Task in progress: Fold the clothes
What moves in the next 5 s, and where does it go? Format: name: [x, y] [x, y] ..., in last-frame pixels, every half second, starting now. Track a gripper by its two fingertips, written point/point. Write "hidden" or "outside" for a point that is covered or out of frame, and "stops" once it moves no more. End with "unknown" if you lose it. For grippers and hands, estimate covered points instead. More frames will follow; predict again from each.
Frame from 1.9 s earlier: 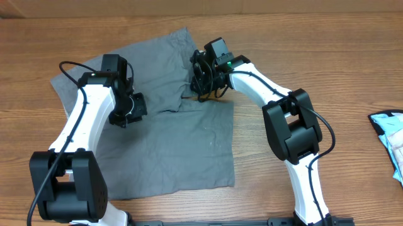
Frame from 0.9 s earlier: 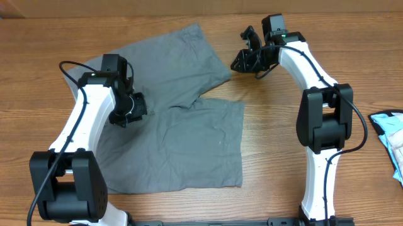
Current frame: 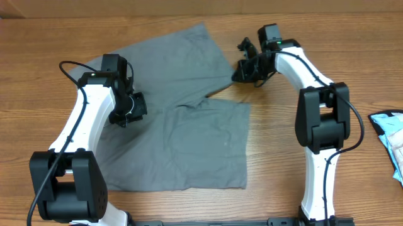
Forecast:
grey shorts: [164, 116] [170, 114] [170, 114] [185, 108] [198, 105] [200, 105] [200, 105] [197, 106] [192, 109] stops
robot's left gripper: [137, 118]/[141, 116] [140, 111]/[140, 111] [154, 107]/[154, 107] [153, 120]/[153, 120] [151, 115]/[151, 115] [155, 119]/[155, 119] [154, 120]/[154, 120] [143, 125]/[143, 125] [137, 125]/[138, 125] [125, 117]/[126, 117] [113, 138]/[122, 133]
robot's right gripper: [235, 79]/[236, 79] [239, 69]/[243, 69] [200, 65]/[204, 65] [235, 63]/[239, 64] [256, 56]/[264, 59] [240, 74]/[251, 77] [208, 127]/[215, 125] [246, 116]/[250, 116] [279, 122]/[282, 123] [270, 110]/[282, 115] [271, 115]/[287, 123]

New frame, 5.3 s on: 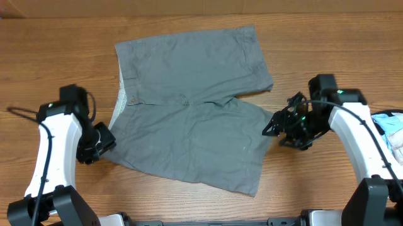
robot's left gripper: [100, 158]/[111, 150] [103, 163]/[115, 153] [100, 159]/[108, 153] [106, 159]/[113, 153] [89, 162]/[98, 151] [91, 155]/[99, 145] [100, 155]/[108, 145] [100, 153]/[102, 150] stops
robot's right gripper: [262, 135]/[278, 143] [259, 145]/[276, 155] [259, 145]/[277, 155] [259, 144]/[276, 154] [259, 144]/[276, 154] [259, 144]/[276, 154] [259, 144]/[276, 153] [258, 144]/[277, 153] [257, 174]/[272, 185] [244, 184]/[257, 192] [241, 192]/[245, 194]

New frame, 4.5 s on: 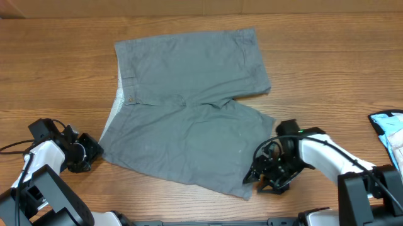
robot's left gripper: [99, 154]/[103, 150] [99, 154]/[103, 150] [99, 154]/[103, 149] [99, 154]/[103, 149] [99, 154]/[103, 149] [99, 154]/[103, 149] [100, 153]/[103, 149] [100, 153]/[103, 149] [103, 152]/[106, 148] [112, 149]/[116, 145] [112, 149]/[116, 144]
robot's right gripper: [244, 184]/[257, 192] [241, 192]/[245, 194] [249, 188]/[250, 188] [249, 187]/[266, 199] [238, 182]/[250, 192] [240, 189]/[253, 199] [243, 188]/[250, 194] [247, 192]/[247, 192] [260, 154]/[261, 155] [259, 156]/[277, 167] [254, 182]/[269, 192]

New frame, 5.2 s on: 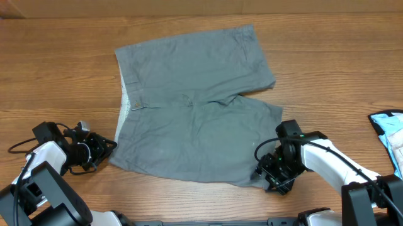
grey shorts: [196, 109] [197, 109] [196, 107] [195, 105] [195, 105] [195, 105] [195, 105] [194, 99] [190, 92] [193, 89] [186, 83]
robot's left gripper: [112, 149]/[116, 144] [112, 149]/[117, 144] [120, 148]/[124, 143] [113, 157]/[118, 150] [113, 167]/[120, 156] [112, 167]/[119, 157] [120, 164]/[120, 164] [117, 166]/[117, 165] [108, 158]/[109, 158] [99, 142]/[99, 142] [83, 107]/[84, 107]
robot's right gripper: [251, 180]/[265, 191] [258, 186]/[259, 186] [257, 158]/[257, 158] [257, 157]/[257, 157] [257, 157]/[257, 157] [257, 157]/[257, 157] [257, 157]/[257, 157] [270, 141]/[270, 142] [280, 100]/[280, 100] [266, 67]/[266, 67] [244, 42]/[244, 42]

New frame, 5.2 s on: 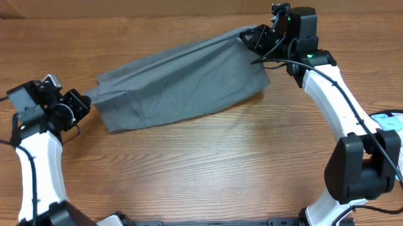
grey shorts: [182, 80] [178, 82] [177, 82] [177, 82] [177, 82] [180, 85] [188, 91] [196, 97] stops
robot's left gripper: [88, 99]/[88, 99] [87, 91]/[87, 91] [76, 97]/[90, 80] [83, 118]/[101, 98] [97, 130]/[113, 111] [98, 132]/[115, 113] stops
robot's right gripper: [243, 35]/[243, 35] [235, 43]/[235, 43] [236, 35]/[248, 46] [253, 62]/[272, 76] [249, 72]/[262, 78] [254, 99]/[254, 99] [262, 119]/[280, 125] [268, 87]/[278, 91] [256, 91]/[265, 96] [255, 95]/[262, 100] [261, 99]/[261, 99]

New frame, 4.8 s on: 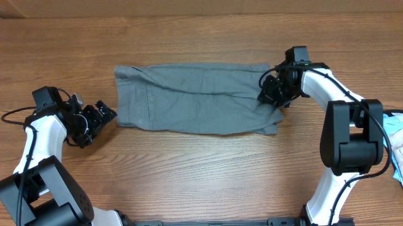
robot's left gripper: [97, 133]/[116, 113] [97, 133]/[116, 113] [97, 133]/[116, 113] [97, 133]/[117, 114] [111, 127]/[131, 115] [119, 123]/[141, 113] [118, 116]/[141, 106] [117, 117]/[141, 107] [114, 118]/[138, 108] stops
robot's right gripper: [259, 99]/[259, 100] [263, 80]/[263, 80] [262, 49]/[269, 55] [285, 92]/[297, 100] [279, 114]/[280, 114] [283, 113]/[296, 121] [273, 115]/[281, 119] [271, 115]/[287, 122] [272, 127]/[283, 133] [272, 130]/[277, 133] [274, 130]/[274, 130]

